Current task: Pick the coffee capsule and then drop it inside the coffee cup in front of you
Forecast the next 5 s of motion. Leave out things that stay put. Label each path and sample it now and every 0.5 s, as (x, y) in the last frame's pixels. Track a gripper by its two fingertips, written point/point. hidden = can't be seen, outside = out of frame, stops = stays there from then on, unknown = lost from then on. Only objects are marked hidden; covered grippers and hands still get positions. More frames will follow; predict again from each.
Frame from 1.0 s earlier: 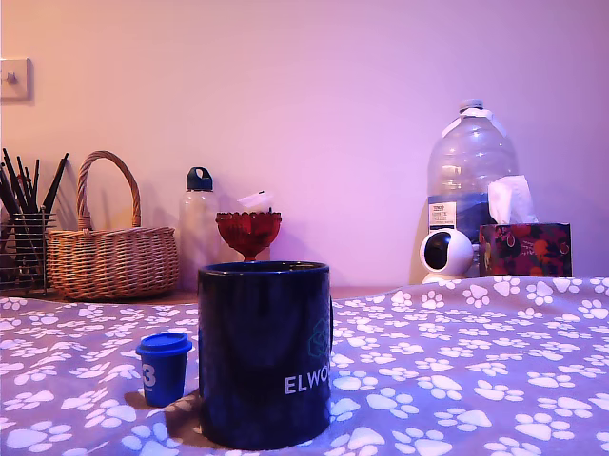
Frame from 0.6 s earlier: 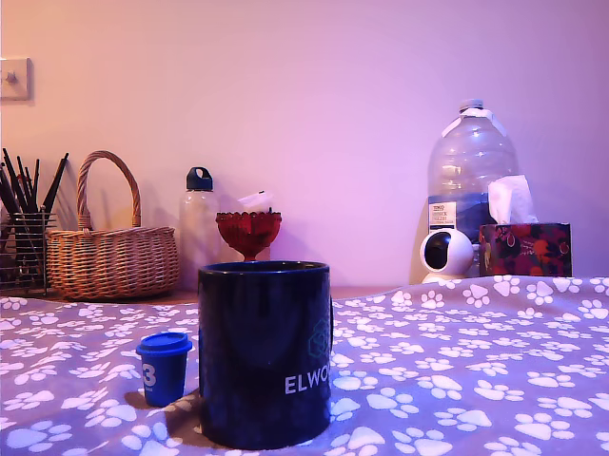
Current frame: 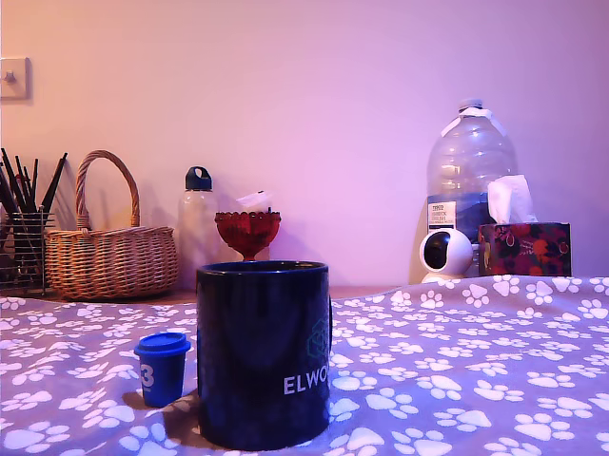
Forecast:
blue coffee capsule: (164, 368) (164, 368) (164, 368) (164, 368) (164, 368) (164, 368) (164, 368) (161, 350) (150, 259) (139, 168) (169, 153)
gripper: outside outside (15, 259)/(34, 255) (45, 296)/(72, 296) (84, 325)/(105, 329) (130, 379)/(151, 386) (161, 384)/(182, 393) (166, 381)/(178, 386) (154, 312)/(167, 310) (128, 214)/(141, 204) (161, 155)/(173, 141)

